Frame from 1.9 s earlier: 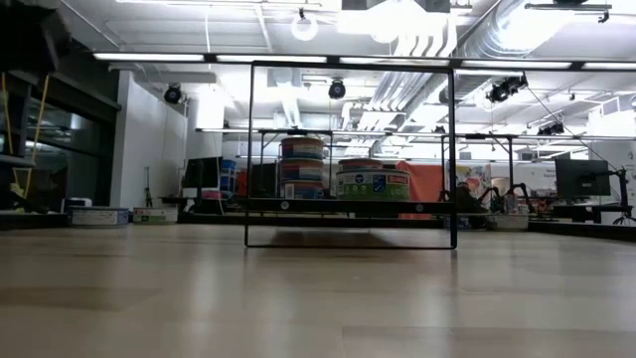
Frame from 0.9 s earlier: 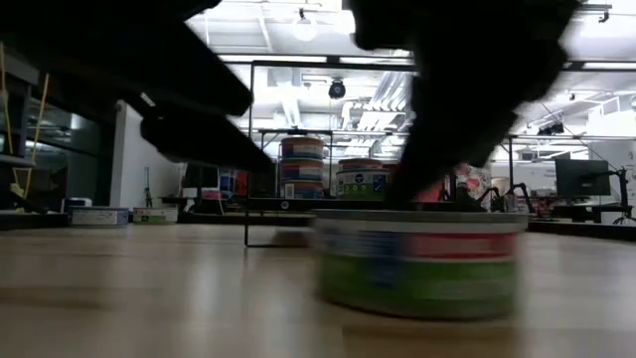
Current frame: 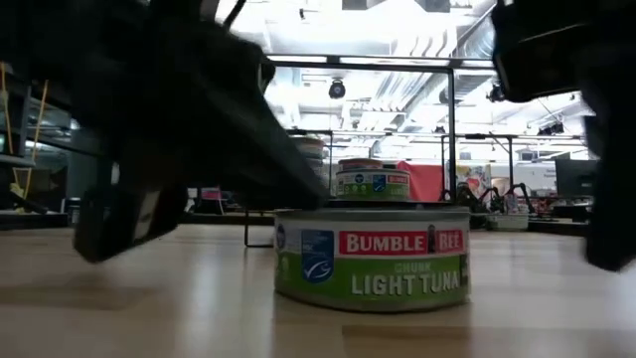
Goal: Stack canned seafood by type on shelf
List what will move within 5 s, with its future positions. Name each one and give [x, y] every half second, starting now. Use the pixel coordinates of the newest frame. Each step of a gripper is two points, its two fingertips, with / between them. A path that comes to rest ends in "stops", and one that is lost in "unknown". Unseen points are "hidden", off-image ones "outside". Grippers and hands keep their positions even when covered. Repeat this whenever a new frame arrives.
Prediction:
green Bumble Bee tuna can: [373, 261] [369, 260] [347, 253] [297, 186] [281, 186] [265, 187] [270, 188] hidden hidden [508, 113] [431, 121]
robot's left gripper: [319, 173]/[319, 173] [329, 151]/[329, 151] [265, 216]/[265, 216] [267, 245]/[267, 245] [221, 172]/[221, 172] outside outside outside outside outside outside
robot's right gripper: [613, 272]/[613, 272] [491, 246]/[491, 246] [433, 241]/[433, 241] [383, 125]/[383, 125] [351, 16]/[351, 16] outside [361, 146]/[282, 158] [370, 99]/[339, 111] outside [546, 94]/[548, 93] [433, 129]/[428, 127]

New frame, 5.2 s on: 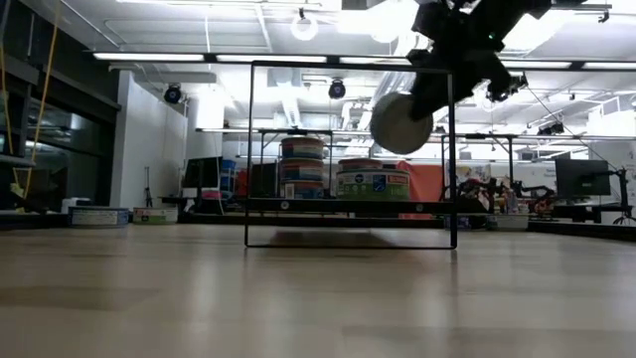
green Bumble Bee tuna can: [401, 123] [380, 135] [382, 135] [366, 147] [368, 158] stops
robot's left gripper: outside outside outside outside outside outside outside outside outside [135, 38]/[135, 38] [173, 117]/[173, 117]
robot's right gripper: [413, 119]/[406, 116] [391, 132]/[381, 125] [397, 137]/[380, 128] [401, 149]/[369, 131] [410, 154]/[379, 136] [483, 141]/[465, 138] outside outside outside outside [339, 148]/[339, 148]

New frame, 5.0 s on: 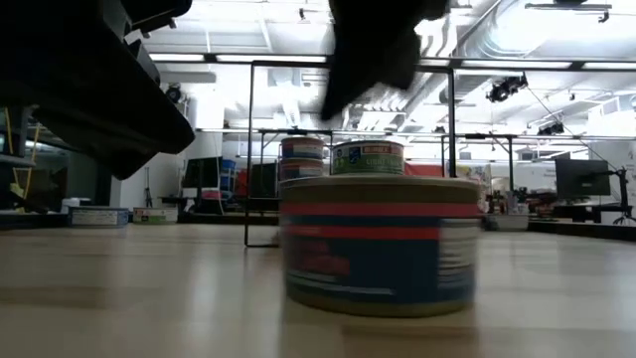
blue and pink salmon can: [379, 246] [372, 246] [372, 246] [328, 220] [285, 194] [273, 163] [321, 175] [391, 199] [384, 199] [371, 199] [365, 178]
robot's left gripper: [173, 117]/[173, 117] [241, 158]/[241, 158] [262, 164]/[262, 164] [250, 208]/[250, 208] [193, 247]/[193, 247] [202, 246]/[202, 246] [278, 218]/[278, 218] [242, 251]/[242, 251] outside outside outside
robot's right gripper: [339, 148]/[339, 148] [517, 194]/[517, 194] [493, 283]/[493, 283] [438, 236]/[438, 236] [339, 104]/[339, 104] [269, 85]/[269, 85] [254, 93]/[254, 93] [285, 40]/[285, 40] [390, 34]/[370, 82] [386, 112]/[345, 143] [403, 116]/[346, 143]

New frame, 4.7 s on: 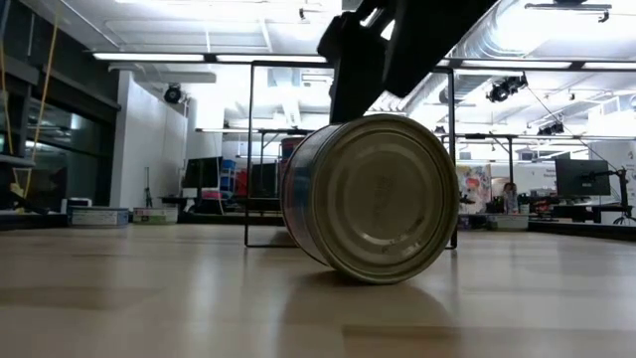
blue and pink salmon can: [370, 199] [362, 165] [374, 147] [416, 155] [457, 162] [369, 124] [363, 139] [362, 143] stops
robot's right gripper: [391, 100]/[342, 135] [389, 158]/[340, 169] [415, 38]/[402, 69] outside/[623, 146] [457, 149]/[462, 148] [373, 119]/[370, 111] [363, 139]/[359, 129] [363, 142]/[357, 127] [357, 143]/[352, 127] [382, 115]/[384, 104] [462, 179]/[462, 178]

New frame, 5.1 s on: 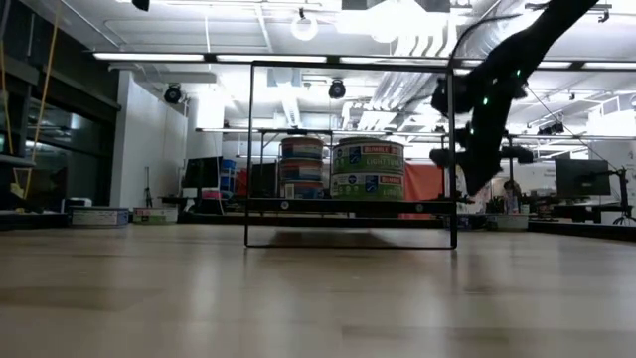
blue tuna can: [471, 221] [471, 221] [497, 225] [574, 234] [584, 251] [357, 273] [271, 265] [258, 252] [212, 200] [224, 191] [225, 191]
robot's left gripper: outside outside outside outside outside outside [195, 62]/[195, 62] [209, 198]/[209, 198] [162, 239]/[162, 239] [133, 210]/[133, 210] outside
robot's right gripper: [469, 191]/[470, 191] [463, 214]/[463, 214] [489, 225]/[489, 225] [578, 224]/[578, 224] outside [336, 208]/[336, 208] [469, 166]/[469, 166] [392, 264]/[392, 264] [281, 105]/[281, 105] [278, 57]/[278, 57] outside/[250, 9]

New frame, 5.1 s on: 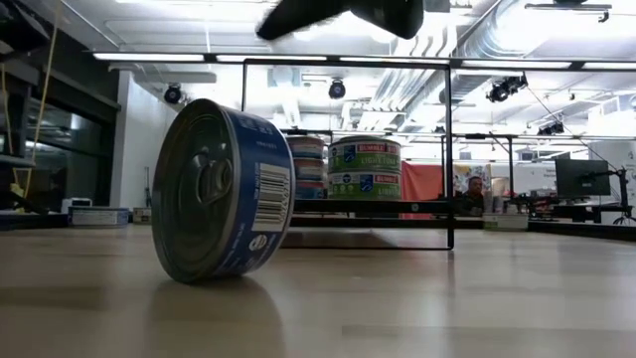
blue tuna can: [224, 191] [216, 191] [208, 192] [191, 190] hidden [524, 154] [463, 161] [402, 168] hidden hidden hidden
robot's right gripper: outside/[259, 30] [184, 75]/[262, 131] [176, 168]/[254, 199] [207, 167]/[237, 181] outside [505, 143]/[521, 150] [406, 138]/[413, 151] [380, 160]/[386, 173] [369, 168]/[380, 189] [367, 175]/[386, 195] [375, 163]/[392, 177]

